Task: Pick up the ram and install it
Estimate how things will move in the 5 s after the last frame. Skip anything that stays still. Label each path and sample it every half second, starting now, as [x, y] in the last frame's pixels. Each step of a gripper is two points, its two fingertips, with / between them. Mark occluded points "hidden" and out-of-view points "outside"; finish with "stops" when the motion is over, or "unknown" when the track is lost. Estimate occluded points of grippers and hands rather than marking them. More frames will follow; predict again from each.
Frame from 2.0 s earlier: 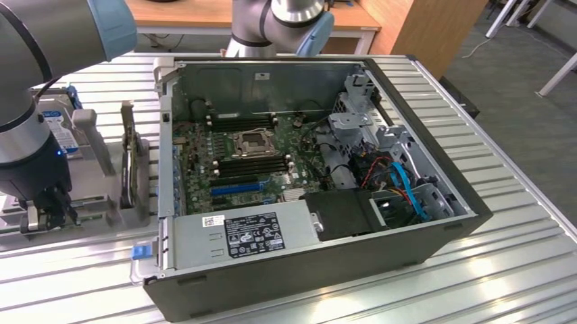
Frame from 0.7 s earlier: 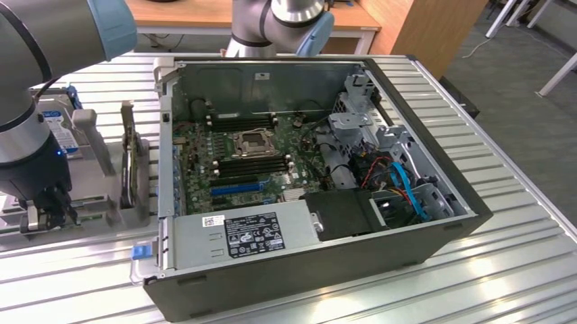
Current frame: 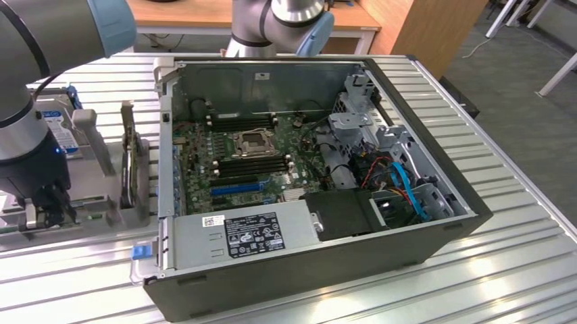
green RAM stick: [50, 223] [47, 222] [45, 220] [42, 218] [39, 215] [37, 211] [33, 207] [29, 202] [26, 197] [22, 192] [17, 186]
black robot gripper: [73, 220]/[74, 216] [71, 218]/[72, 214] [69, 216]/[70, 213] [66, 213]/[67, 210] [63, 210]/[64, 206] [59, 206]/[60, 202] [55, 201]/[56, 198] [51, 196]/[52, 192] [48, 191]/[48, 187] [43, 186]/[44, 182] [38, 181]/[39, 177]

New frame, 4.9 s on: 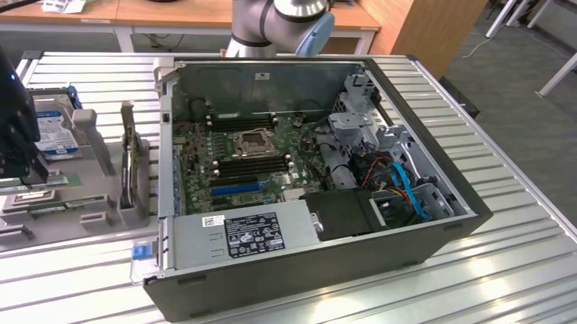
green RAM stick: [18, 187] [14, 182] [10, 176] [6, 170] [3, 164] [2, 157] [1, 150] [0, 145] [0, 138] stops
black robot gripper: [39, 182]/[40, 178] [34, 176]/[35, 173] [30, 171]/[31, 167] [25, 165]/[26, 161] [20, 158]/[21, 155] [15, 152]/[16, 148] [11, 145]/[12, 141] [6, 139]/[7, 136] [3, 133]/[3, 130] stops

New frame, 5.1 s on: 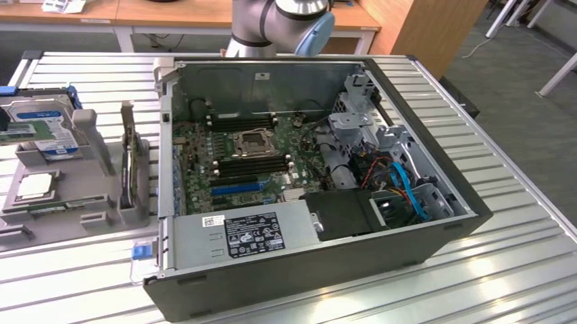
green RAM stick: [0, 135] [0, 135] [0, 135] [1, 135] [5, 135] [11, 135] [17, 134] [23, 133] [31, 133] [39, 132] [46, 132]
black robot gripper: [0, 131]/[1, 127] [4, 130]/[5, 126] [10, 129]/[11, 126] [18, 129]/[19, 125] [26, 129]/[26, 125] [32, 128]/[33, 125] [38, 128]/[39, 124] [44, 127]/[45, 123] [52, 127]/[53, 123] [60, 126]/[61, 123] [68, 126]/[69, 123]

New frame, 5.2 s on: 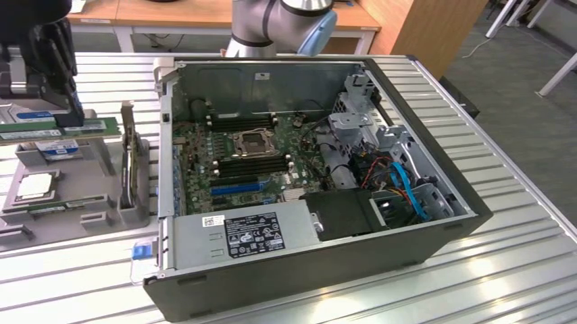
green RAM stick: [50, 131] [59, 131] [68, 130] [77, 129] [86, 128] [96, 127] [107, 127] [118, 126] [127, 126] [139, 125] [152, 125]
black robot gripper: [71, 126]/[72, 122] [80, 126]/[81, 122] [90, 125]/[91, 122] [99, 125]/[100, 121] [108, 124]/[109, 121] [119, 124]/[119, 120] [130, 123]/[130, 120] [141, 123]/[141, 119] [152, 122]/[152, 118] [163, 121]/[163, 117] [174, 120]/[174, 117]

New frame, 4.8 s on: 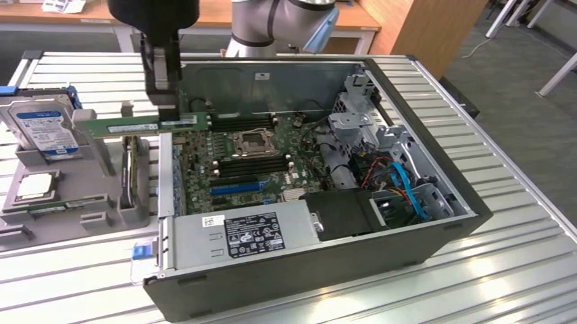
green RAM stick: [147, 125] [159, 124] [170, 123] [180, 122] [190, 122] [200, 121] [209, 121] [218, 120] [227, 120] [235, 119] [243, 118]
black robot gripper: [170, 121]/[170, 117] [181, 120]/[181, 116] [192, 119]/[192, 116] [202, 119]/[202, 115] [212, 118]/[212, 114] [222, 117]/[222, 114] [232, 117]/[232, 113] [241, 117]/[241, 113] [250, 116]/[250, 113] [258, 116]/[258, 112] [266, 115]/[266, 112]

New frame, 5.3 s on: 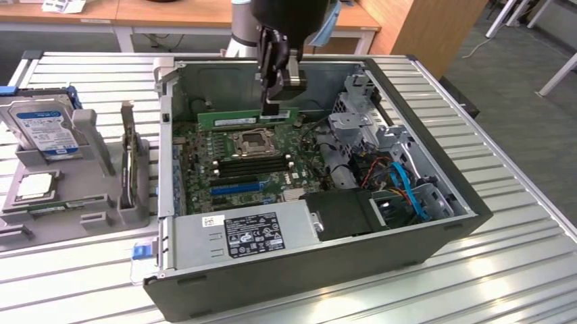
green RAM stick: [248, 118] [255, 117] [261, 117] [267, 117] [266, 115] [266, 113] [265, 111] [265, 108] [264, 106] stops
black robot gripper: [270, 115]/[270, 112] [278, 115]/[278, 111] [284, 114]/[283, 111] [289, 114]/[288, 111] [288, 112]/[288, 108] [288, 110]/[287, 106] [287, 107]/[286, 104] [286, 105]/[285, 101] [285, 102]/[284, 99] stops

